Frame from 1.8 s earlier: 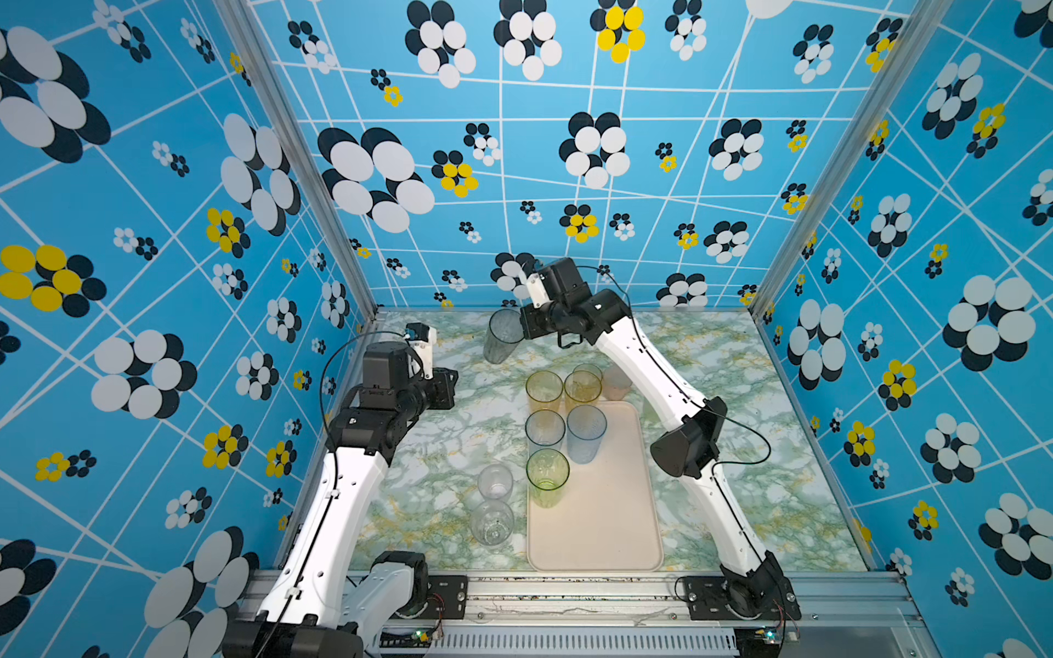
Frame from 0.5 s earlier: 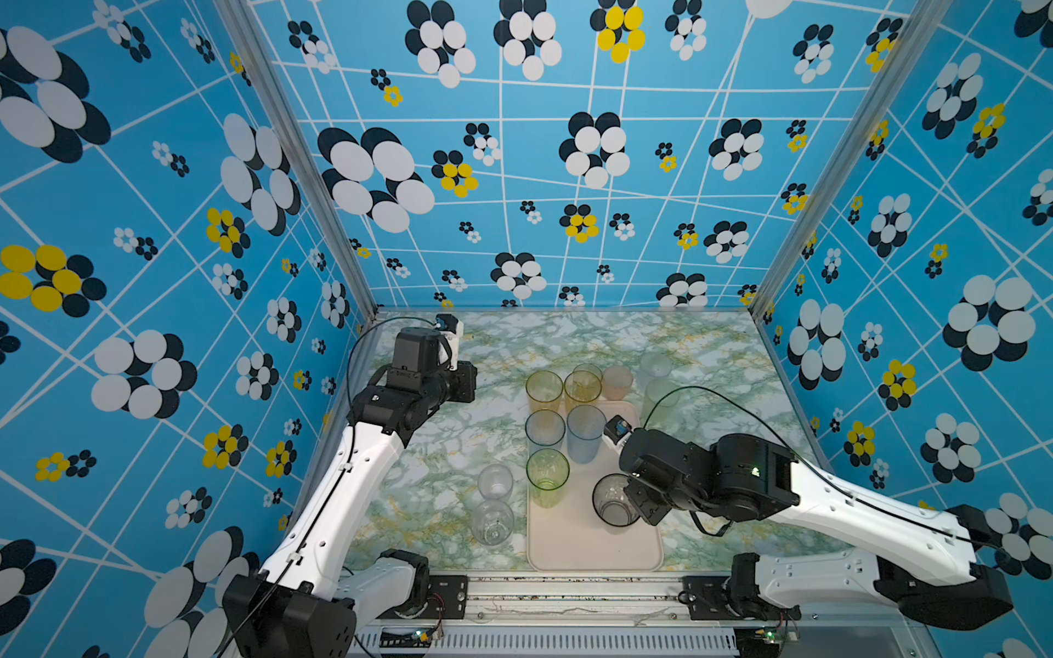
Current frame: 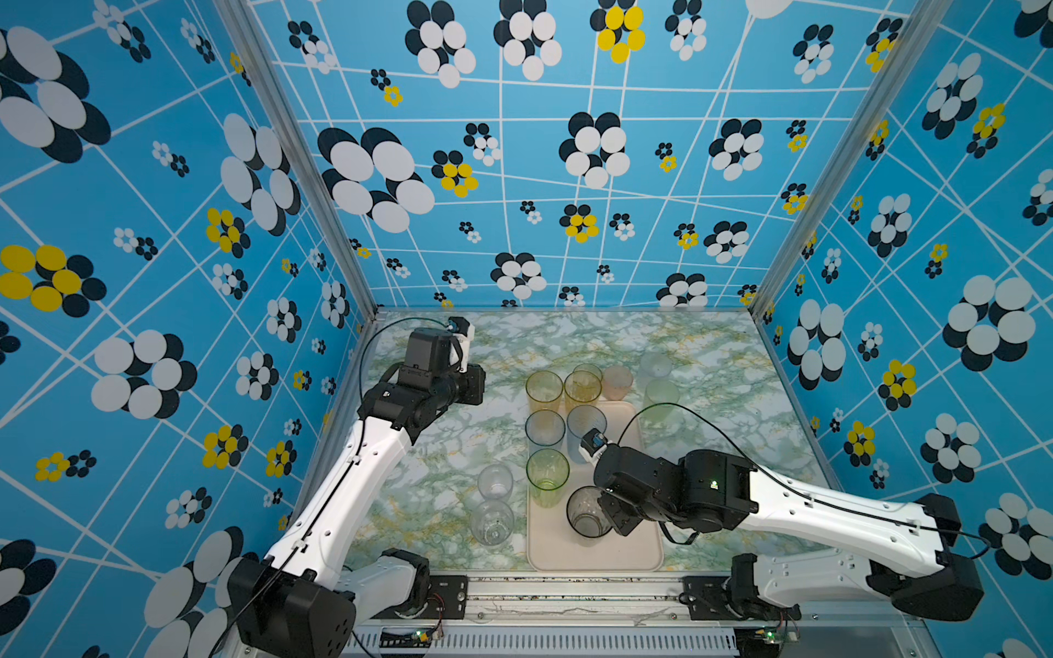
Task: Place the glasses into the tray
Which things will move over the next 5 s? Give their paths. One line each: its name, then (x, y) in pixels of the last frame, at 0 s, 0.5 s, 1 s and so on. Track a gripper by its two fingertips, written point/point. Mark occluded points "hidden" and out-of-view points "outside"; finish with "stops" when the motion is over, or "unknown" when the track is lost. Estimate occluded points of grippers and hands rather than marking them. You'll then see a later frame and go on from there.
dark grey glass: (591, 512) (598, 488) (598, 475) stops
robot's right gripper: (604, 494)/(605, 494) (626, 469)/(627, 468) (617, 460)/(618, 459) (613, 456)/(614, 456) (611, 456)/(612, 456) (608, 456)/(609, 455) (605, 456)/(610, 454) (606, 449)/(617, 445) (643, 377)/(653, 375) (616, 349)/(622, 348) (594, 353)/(601, 351)

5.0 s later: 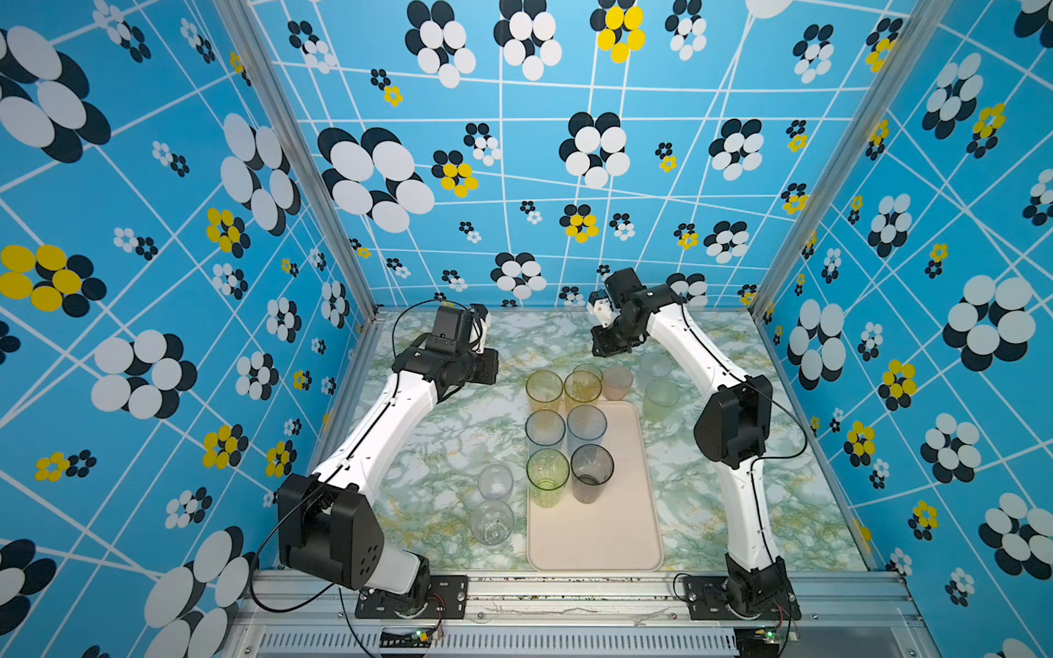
small amber glass: (586, 383) (586, 383) (586, 383) (584, 379) (582, 375) (583, 356) (606, 347) (626, 378) (628, 413) (621, 418) (619, 416)
robot's right gripper: (594, 353)/(601, 351) (593, 362)/(600, 359) (594, 364)/(600, 362) (595, 367)/(598, 365) (593, 367)/(593, 367) (593, 354)/(594, 353) (617, 330)/(617, 330) (658, 380)/(658, 379) (641, 407)/(641, 407) (631, 408)/(632, 408) (630, 405)/(631, 405)

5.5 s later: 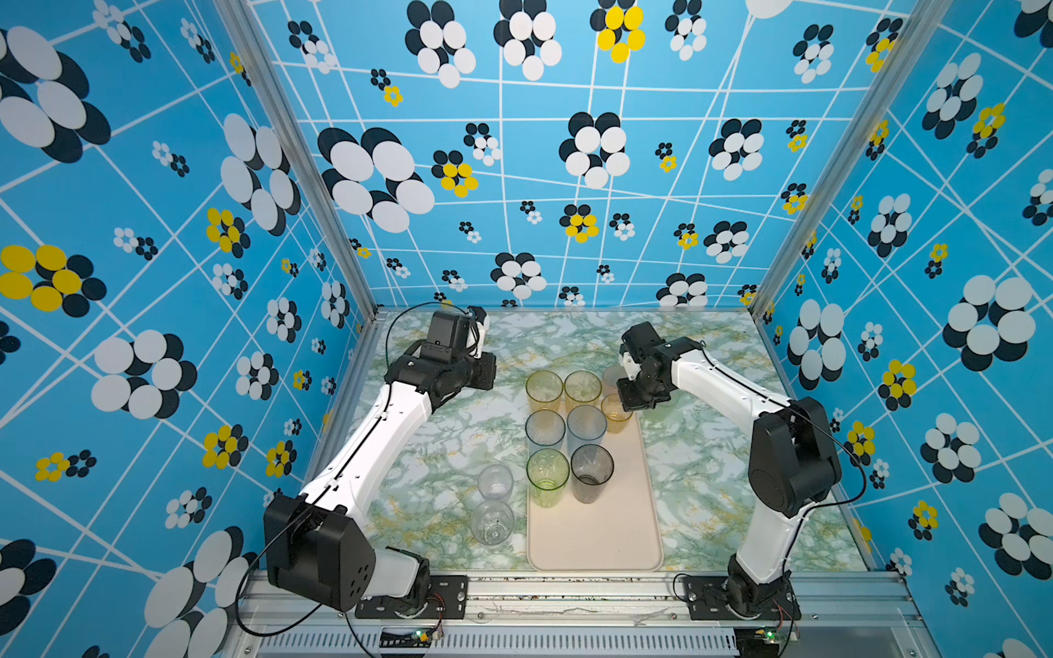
robot's right gripper: (630, 405)/(631, 405) (628, 405)/(633, 405) (630, 394)/(637, 393) (624, 361)/(631, 360) (622, 364)/(629, 363) stops

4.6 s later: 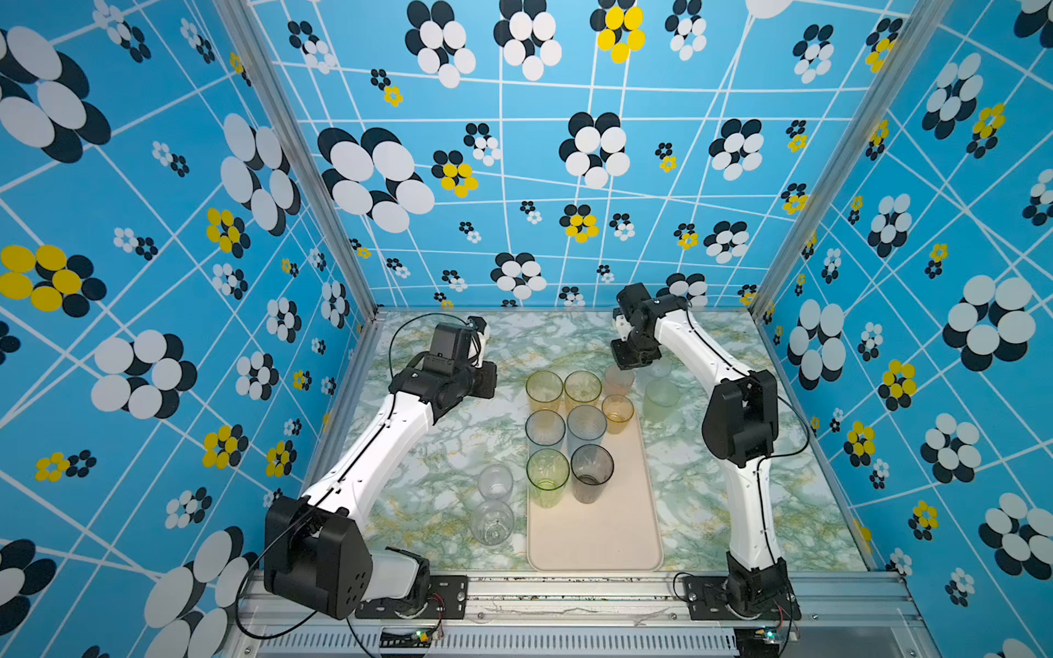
small pink glass: (617, 382) (615, 382) (611, 380) (623, 372) (636, 362) (632, 389) (628, 419) (623, 443) (617, 436) stops
robot's right gripper: (622, 367)/(630, 365) (623, 369)/(630, 368) (624, 370)/(626, 370) (626, 370)/(626, 369) (652, 353)/(652, 353) (663, 430)/(664, 430) (646, 439)/(647, 438) (638, 437)/(639, 437) (633, 430)/(634, 430) (630, 431)/(637, 430) (642, 418)/(652, 417)

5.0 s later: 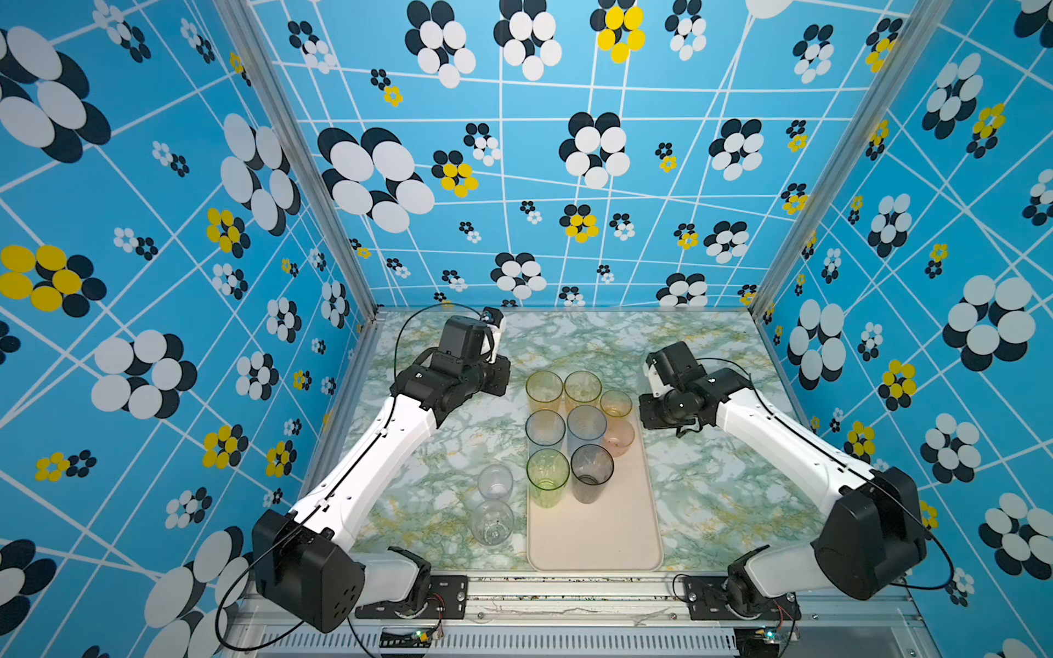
frosted clear glass: (653, 372) (653, 372) (653, 372) (653, 372) (653, 372) (653, 372) (653, 366) (669, 356) (656, 429) (638, 473) (631, 472)
robot's left gripper: (499, 364)/(507, 366) (483, 372)/(490, 373) stops
robot's right gripper: (642, 418)/(652, 417) (686, 382)/(697, 384) (676, 368)/(686, 370) (673, 352)/(683, 354) (671, 359)/(679, 360) (669, 364)/(674, 365) (669, 362)/(669, 363) (693, 346)/(694, 346) (676, 444)/(677, 443) (657, 468)/(658, 467) (651, 467)/(652, 467)

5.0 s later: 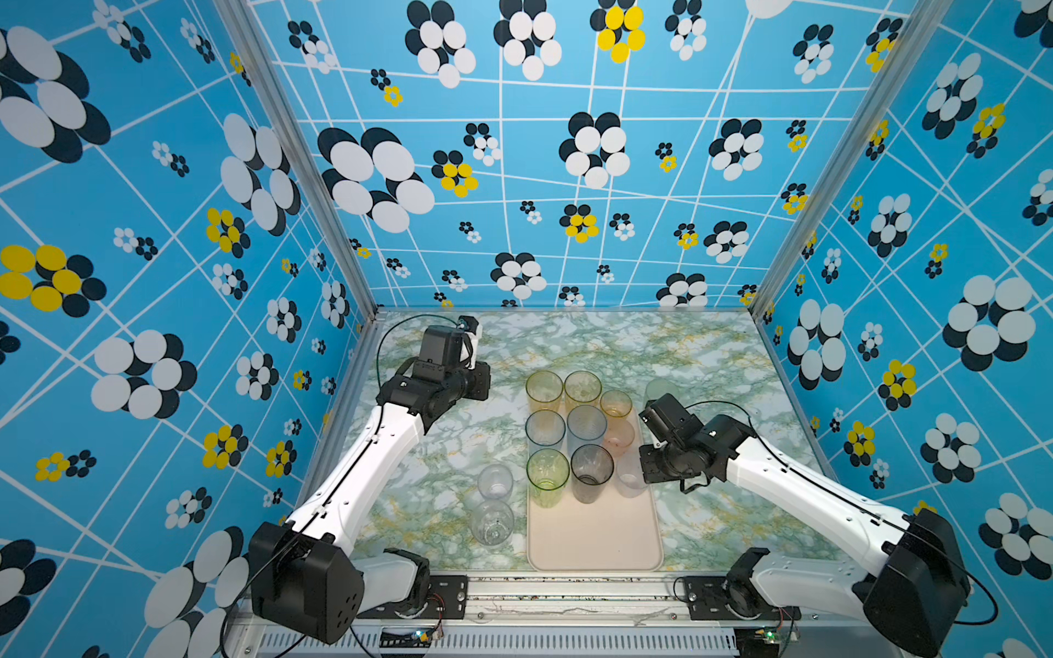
frosted pale green glass: (660, 398) (660, 398) (660, 398) (660, 398) (660, 398) (660, 398) (660, 398) (663, 397) (673, 395) (674, 416) (660, 473)
robot's right gripper: (651, 467)/(652, 467) (647, 467)/(652, 467) (644, 467)/(655, 466) (665, 417)/(679, 418) (686, 402)/(695, 404) (675, 392)/(683, 393) (673, 392)/(681, 393) (676, 395)/(679, 395) (684, 395)/(685, 395) (701, 399)/(701, 399) (679, 457)/(680, 457)

